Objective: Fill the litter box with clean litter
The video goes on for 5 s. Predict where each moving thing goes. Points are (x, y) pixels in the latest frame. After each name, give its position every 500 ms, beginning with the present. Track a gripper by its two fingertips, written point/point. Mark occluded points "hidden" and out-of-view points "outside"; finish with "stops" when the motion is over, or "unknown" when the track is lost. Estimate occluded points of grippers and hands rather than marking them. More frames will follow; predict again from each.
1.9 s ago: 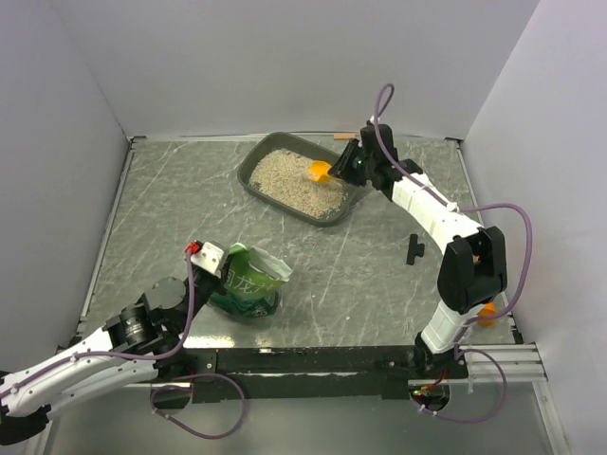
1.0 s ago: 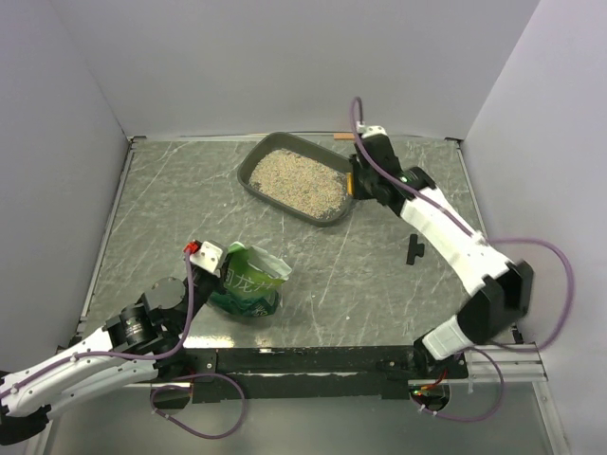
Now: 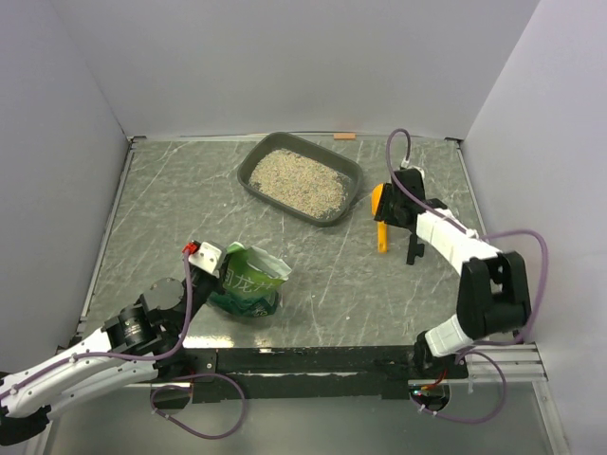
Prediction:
orange plastic scoop: (380, 216) (399, 220) (381, 218) (380, 217) (392, 217) (398, 218) (397, 219) (391, 219) (381, 217) stops
green litter bag: (249, 281) (249, 280) (245, 280) (243, 280) (242, 280) (241, 280) (256, 278) (292, 272) stops
robot's left gripper: (231, 249)/(231, 249) (232, 248)/(232, 248) (223, 249)/(223, 249) (220, 250)/(220, 250) (219, 251)/(219, 251) (218, 252)/(218, 252) (240, 250)/(240, 250) (279, 237)/(282, 240) (244, 236)/(264, 255) (248, 248)/(267, 260) (264, 247)/(266, 249)
robot's right gripper: (379, 216)/(394, 220) (367, 196)/(389, 201) (311, 250)/(321, 233) (293, 276)/(293, 251) (276, 284)/(274, 260) (264, 274)/(263, 267) (285, 261)/(285, 261) (321, 257)/(321, 257) (326, 264)/(326, 264) stops

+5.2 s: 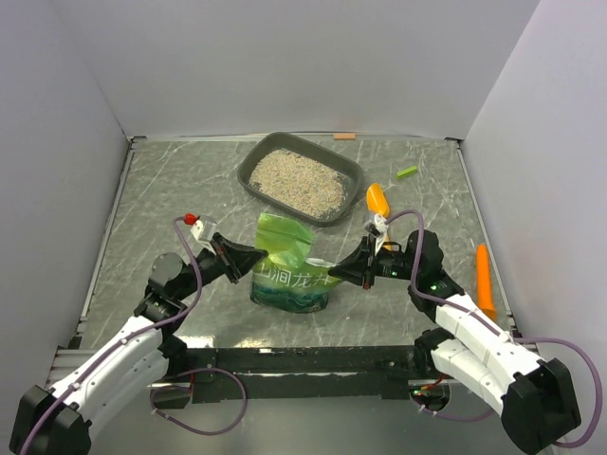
green litter bag: (290, 266) (288, 276) (287, 287) (288, 294) (289, 302) (289, 308) (284, 307) (282, 306) (281, 306) (280, 306) (287, 304)
robot's left gripper: (265, 251)/(265, 251) (266, 266)/(266, 266) (253, 285)/(253, 285) (250, 306)/(250, 306) (247, 313)/(247, 313) (247, 312)/(247, 312) (245, 310)/(245, 310) (243, 308)/(243, 308) (242, 307)/(242, 307) (234, 291)/(238, 289) (249, 265)/(256, 275)
robot's right gripper: (328, 271)/(328, 271) (326, 280)/(326, 280) (326, 296)/(326, 296) (327, 315)/(327, 315) (324, 312)/(328, 315) (322, 277)/(333, 267) (314, 328)/(316, 306) (310, 327)/(313, 305) (307, 331)/(308, 313) (309, 322)/(309, 322) (312, 315)/(312, 315)

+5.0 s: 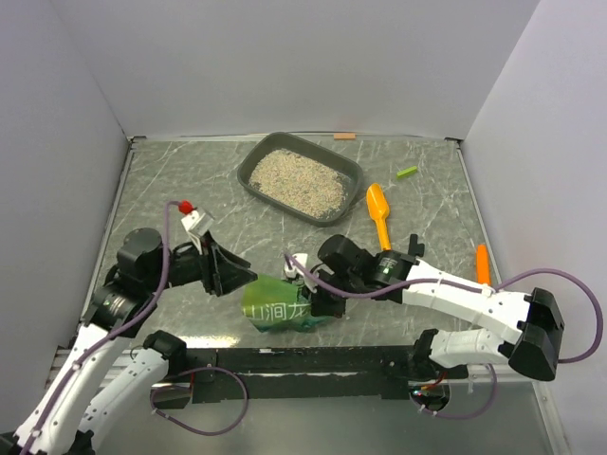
green litter bag: (286, 304) (295, 305) (298, 308) (300, 310) (295, 302) (281, 276) (284, 286) stops
robot's left gripper: (249, 265)/(256, 275) (281, 274)/(286, 292) (291, 274)/(296, 295) (292, 287)/(294, 306) (292, 281)/(292, 281) (276, 262)/(276, 262) (275, 270)/(275, 270) stops
robot's right gripper: (312, 315)/(312, 315) (315, 310)/(315, 310) (318, 311)/(318, 311) (320, 313)/(320, 313) (319, 293)/(319, 293) (306, 261)/(306, 261) (311, 265)/(317, 253) (380, 210)/(408, 208) (417, 238)/(438, 251) (423, 238)/(438, 250) (416, 242)/(430, 252)

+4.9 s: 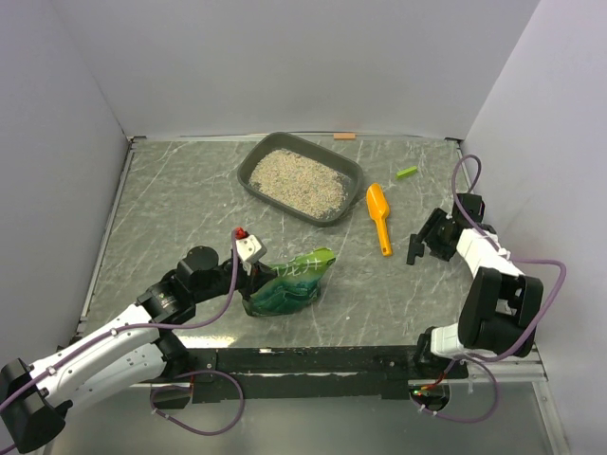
black bag clip: (414, 249) (414, 249) (414, 244) (419, 236) (395, 218) (356, 212) (339, 232) (315, 243) (309, 247) (306, 250) (301, 257)
robot's left gripper: (276, 274)/(276, 274) (276, 274)/(276, 274) (276, 274)/(276, 274) (275, 272)/(277, 274) (271, 254)/(279, 266) (278, 233)/(288, 247) (295, 237)/(301, 249) (300, 233)/(304, 246) (301, 236)/(303, 241) (300, 240)/(301, 241) (294, 248)/(294, 248)
robot's right gripper: (415, 241)/(430, 252) (417, 244)/(428, 252) (418, 242)/(418, 242) (421, 234)/(421, 234) (398, 214)/(398, 214) (360, 213)/(360, 213) (347, 231)/(347, 231) (324, 241)/(324, 241) (318, 245)/(318, 245) (315, 253)/(316, 245) (320, 259)/(323, 242)

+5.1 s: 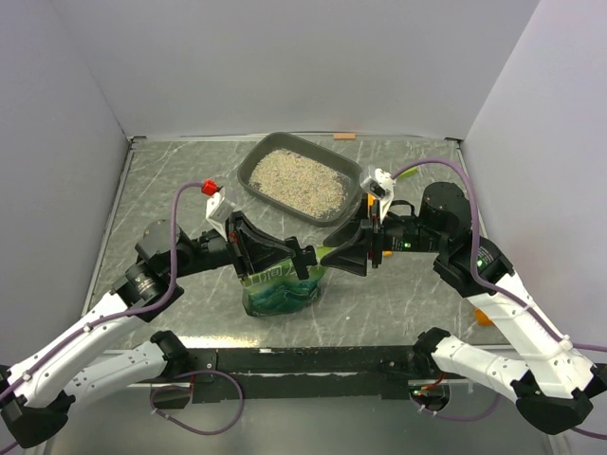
black bag clip: (301, 258) (301, 261) (301, 263) (302, 262) (307, 251) (312, 236) (309, 238) (306, 242) (302, 246) (299, 251) (302, 260)
robot's left gripper: (294, 250)/(294, 251) (295, 255)/(295, 256) (297, 254)/(297, 255) (297, 253)/(297, 259) (275, 241)/(285, 256) (263, 256)/(272, 269) (267, 268)/(273, 277) (272, 274)/(272, 274) stops
robot's right gripper: (320, 260)/(323, 243) (313, 265)/(313, 246) (310, 271)/(308, 252) (307, 262)/(307, 262) (311, 246)/(311, 244) (322, 231)/(323, 228) (315, 234)/(315, 232) (308, 242)/(309, 239) (303, 244)/(303, 242) (302, 250)/(301, 248) (306, 261)/(306, 258)

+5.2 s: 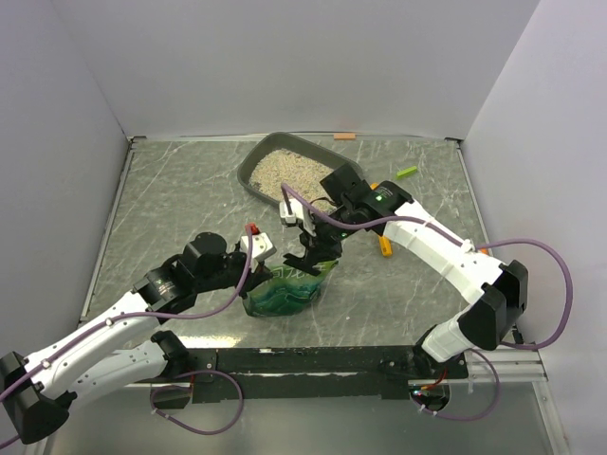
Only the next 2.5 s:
green litter bag: (286, 288) (285, 289) (282, 290) (278, 293) stops
robot's left gripper: (271, 274)/(271, 274) (269, 275)/(269, 275) (267, 276)/(267, 276) (263, 278)/(263, 278) stops
robot's right gripper: (307, 263)/(307, 260) (317, 262)/(317, 259) (313, 269)/(312, 266) (305, 277)/(304, 273) (302, 295)/(299, 266) (301, 276)/(303, 241)

